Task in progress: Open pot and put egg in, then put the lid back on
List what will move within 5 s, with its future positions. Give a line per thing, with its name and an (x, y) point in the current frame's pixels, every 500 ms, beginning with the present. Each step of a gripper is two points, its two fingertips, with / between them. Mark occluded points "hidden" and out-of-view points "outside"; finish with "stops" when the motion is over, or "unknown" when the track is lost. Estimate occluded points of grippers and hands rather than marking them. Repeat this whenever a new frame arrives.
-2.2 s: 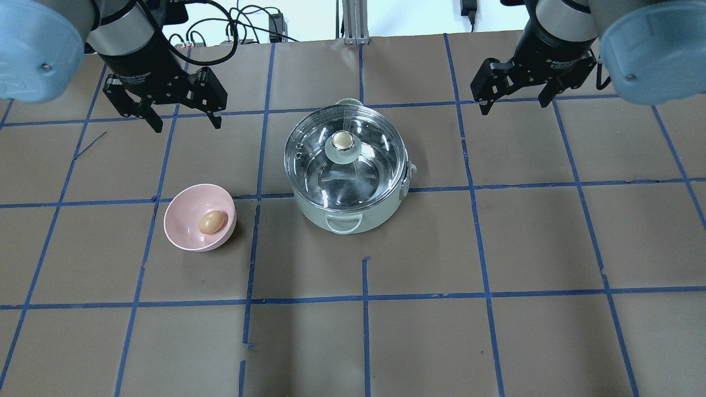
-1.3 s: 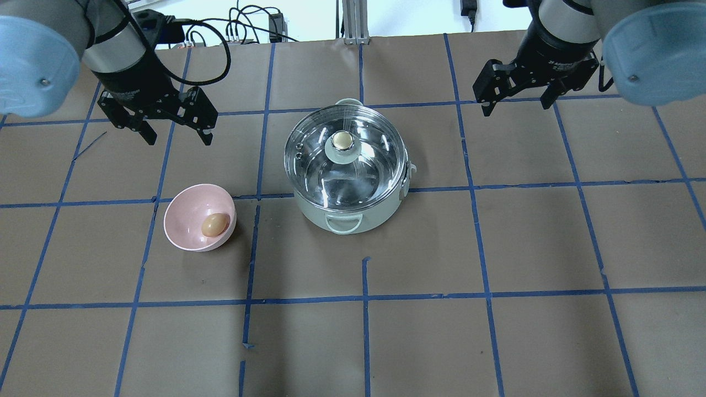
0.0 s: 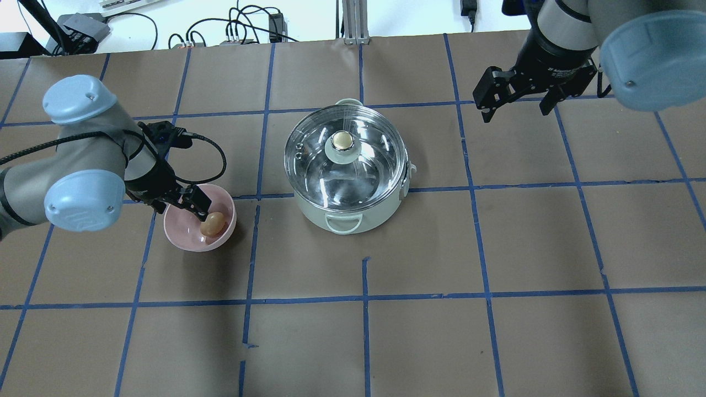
robot's left gripper: (166, 210)/(204, 216) (173, 214)/(210, 221) (176, 210)/(213, 217) (180, 205)/(215, 215) (187, 214)/(220, 226) (189, 211)/(221, 223) (191, 211)/(222, 223) (192, 212)/(222, 223) (193, 212)/(223, 225) (195, 214)/(223, 227) (202, 218)/(219, 226)

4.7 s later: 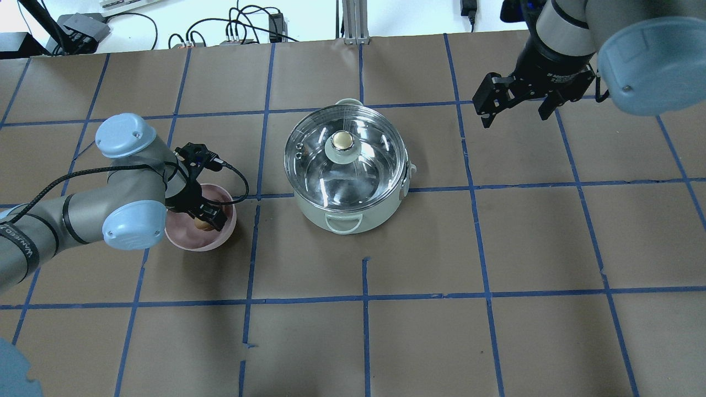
brown egg: (206, 222) (208, 224) (206, 216) (205, 209) (199, 187) (191, 159) (195, 141) (195, 144) (194, 142) stops
robot's left gripper: (198, 216)/(222, 227) (203, 218)/(219, 225) (201, 211)/(217, 219) (202, 203)/(217, 210) (197, 185)/(214, 191) (186, 155)/(205, 159) (189, 140)/(213, 142) (188, 145)/(212, 147) (187, 141)/(211, 143) stops
robot's right gripper: (487, 122)/(540, 115) (487, 123)/(540, 116) (488, 123)/(540, 116) (488, 123)/(541, 116) (488, 123)/(541, 115) (488, 123)/(541, 116) (488, 124)/(541, 116) (488, 124)/(541, 116) (486, 122)/(539, 114) (410, 116)/(463, 114) (320, 122)/(367, 126)

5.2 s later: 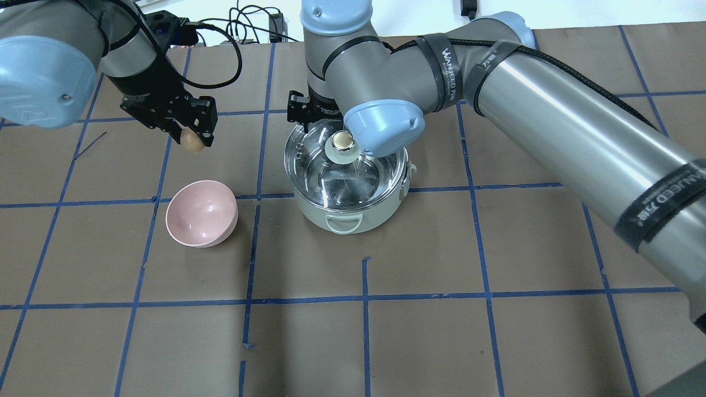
brown egg: (192, 139) (192, 139) (191, 138) (191, 139) (192, 141) (196, 141) (206, 139) (236, 135) (298, 136) (314, 156) (321, 171)
glass pot lid: (345, 157) (345, 157) (345, 157) (345, 157) (345, 157) (351, 151) (367, 137) (436, 121) (486, 124) (489, 128) (490, 131)
robot's left gripper: (185, 140)/(209, 142) (186, 140)/(210, 142) (184, 140)/(209, 141) (185, 141)/(209, 142) (186, 142)/(210, 144) (185, 140)/(210, 141) (200, 140)/(224, 141) (252, 135)/(275, 135) (310, 138)/(331, 139) (310, 153)/(331, 157) (306, 161)/(328, 165)
robot's right gripper: (311, 128)/(357, 133) (313, 141)/(357, 145) (313, 133)/(358, 137) (317, 137)/(363, 140) (325, 142)/(364, 144) (334, 139)/(358, 140) (358, 119)/(384, 121) (455, 99)/(485, 99) (476, 109)/(506, 109) stops

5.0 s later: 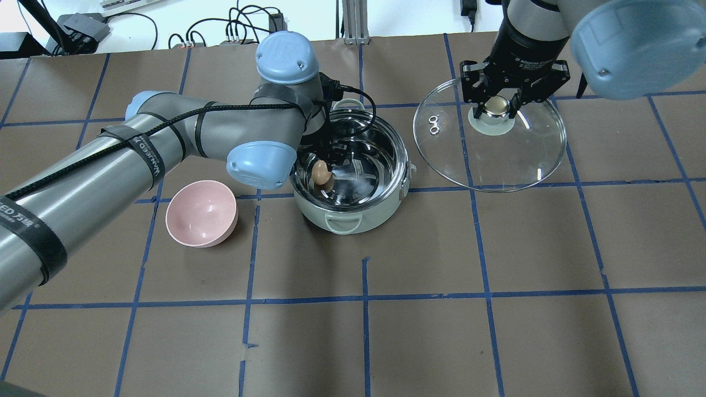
glass pot lid: (490, 131) (461, 133) (433, 135) (395, 139) (356, 144) (349, 150) (344, 154) stops
robot's left gripper: (306, 161)/(329, 165) (281, 136)/(324, 138) (204, 126)/(254, 120) (155, 126)/(211, 117) (159, 130)/(215, 126) stops
robot's right gripper: (478, 113)/(508, 113) (477, 117)/(507, 117) (450, 118)/(480, 118) (377, 118)/(405, 117) (342, 129)/(368, 127) (333, 137)/(358, 136) (331, 143)/(356, 142) (330, 139)/(354, 138) (331, 143)/(359, 142) (337, 126)/(371, 125) (401, 90)/(445, 94)

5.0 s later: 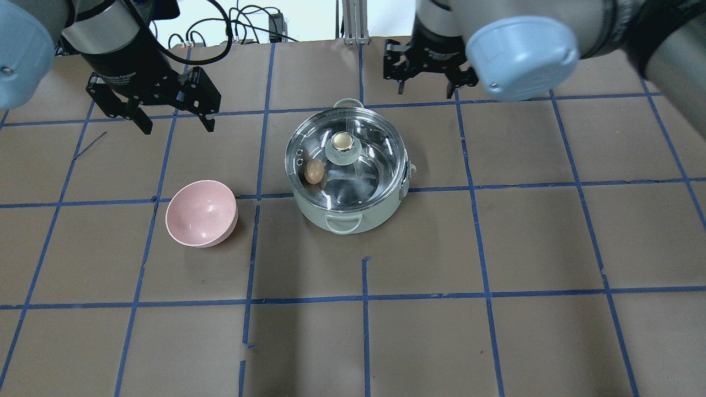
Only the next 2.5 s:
robot's right gripper: (408, 88)/(452, 93) (498, 76)/(556, 81) (508, 86)/(569, 90) (507, 87)/(568, 91) (504, 91)/(564, 95) (504, 93)/(564, 97)

